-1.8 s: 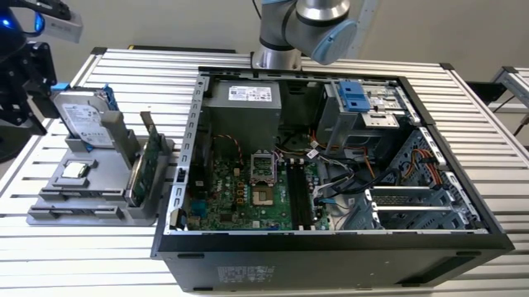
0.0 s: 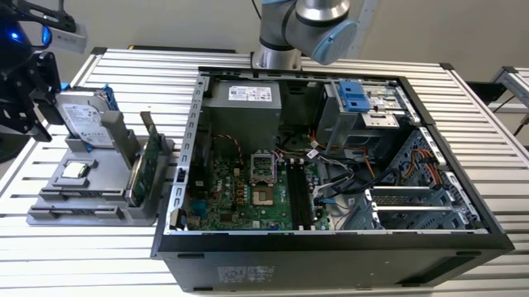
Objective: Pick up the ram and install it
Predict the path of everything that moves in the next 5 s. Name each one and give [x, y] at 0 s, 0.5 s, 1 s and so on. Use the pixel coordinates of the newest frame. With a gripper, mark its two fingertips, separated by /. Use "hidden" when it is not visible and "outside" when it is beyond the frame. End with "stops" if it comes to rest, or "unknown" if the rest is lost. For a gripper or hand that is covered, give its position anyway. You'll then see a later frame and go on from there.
gripper: [61, 108]/[30, 150] [61, 110]/[31, 151] [63, 111]/[33, 153] [64, 113]/[35, 155] [64, 115]/[36, 157] [63, 116]/[38, 158] [62, 118]/[38, 160] [60, 120]/[38, 163] [59, 123]/[37, 167] [57, 127]/[34, 172] [56, 131]/[33, 177]

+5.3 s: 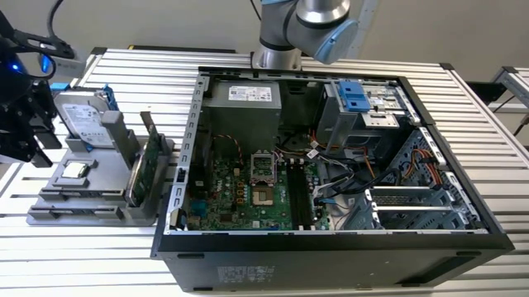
gripper: [56, 132]/[33, 178] [57, 134]/[34, 180] [57, 135]/[34, 181] [58, 137]/[35, 183] [59, 140]/[36, 187] [59, 145]/[37, 191] [60, 149]/[38, 196] [62, 152]/[40, 198] [63, 155]/[41, 202] [63, 159]/[41, 207] [63, 163]/[42, 210]

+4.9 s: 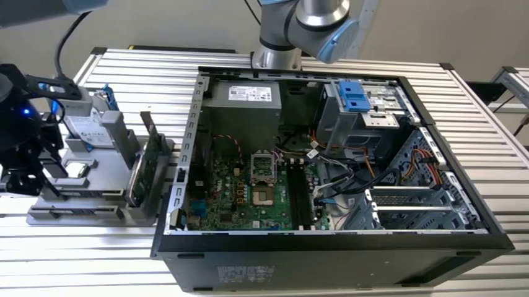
gripper: [63, 162]/[42, 210] [64, 165]/[43, 213] [66, 168]/[45, 216] [68, 171]/[48, 219] [70, 174]/[50, 221] [72, 176]/[52, 223] [73, 178]/[54, 225] [75, 179]/[57, 226] [76, 180]/[58, 226] stops

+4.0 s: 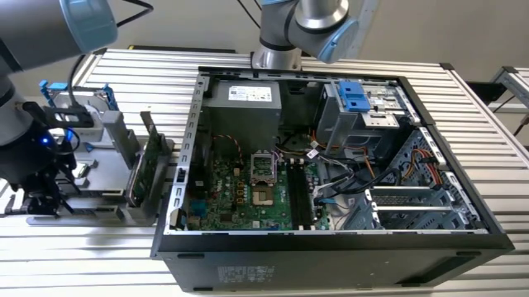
gripper: [76, 180]/[58, 226] [77, 181]/[59, 227] [79, 180]/[62, 226] [81, 182]/[63, 227] [81, 184]/[64, 229] [82, 186]/[65, 232] [83, 187]/[66, 233] [83, 187]/[66, 233] [78, 212]/[78, 212] stops

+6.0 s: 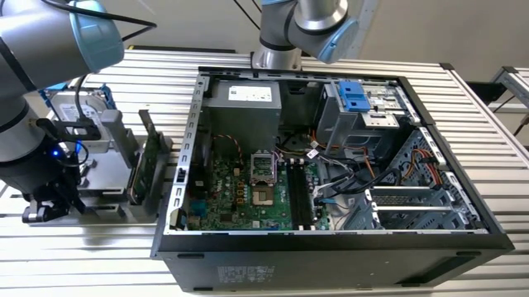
RAM stick: [76, 210] [76, 210] [76, 210] [76, 210] [74, 209] [73, 208] [72, 207] [71, 206] [70, 204] stops
gripper: [78, 213]/[78, 213] [78, 213]/[78, 213] [78, 213]/[78, 213] [78, 212]/[78, 212] [76, 211]/[76, 211] [75, 210]/[75, 210] [74, 209]/[74, 209] [73, 208]/[73, 208] [72, 206]/[72, 206] [70, 205]/[70, 205] [69, 203]/[69, 203]

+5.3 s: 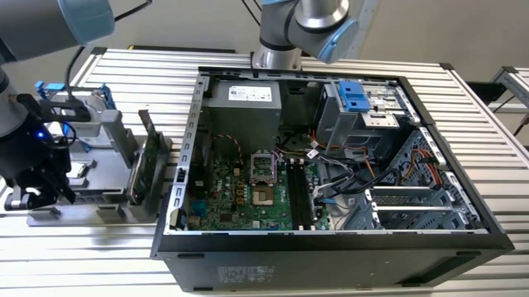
RAM stick: [67, 200] [66, 199] [66, 198] [64, 197] [64, 197] [63, 196] [62, 194] [61, 193] [60, 192] [58, 191] [56, 189]
gripper: [68, 202]/[68, 202] [67, 201]/[67, 201] [66, 200]/[66, 200] [66, 199]/[66, 199] [65, 199]/[65, 199] [64, 198]/[64, 198] [63, 197]/[63, 197] [62, 196]/[62, 196] [60, 194]/[60, 194] [58, 192]/[58, 192] [56, 191]/[56, 191]

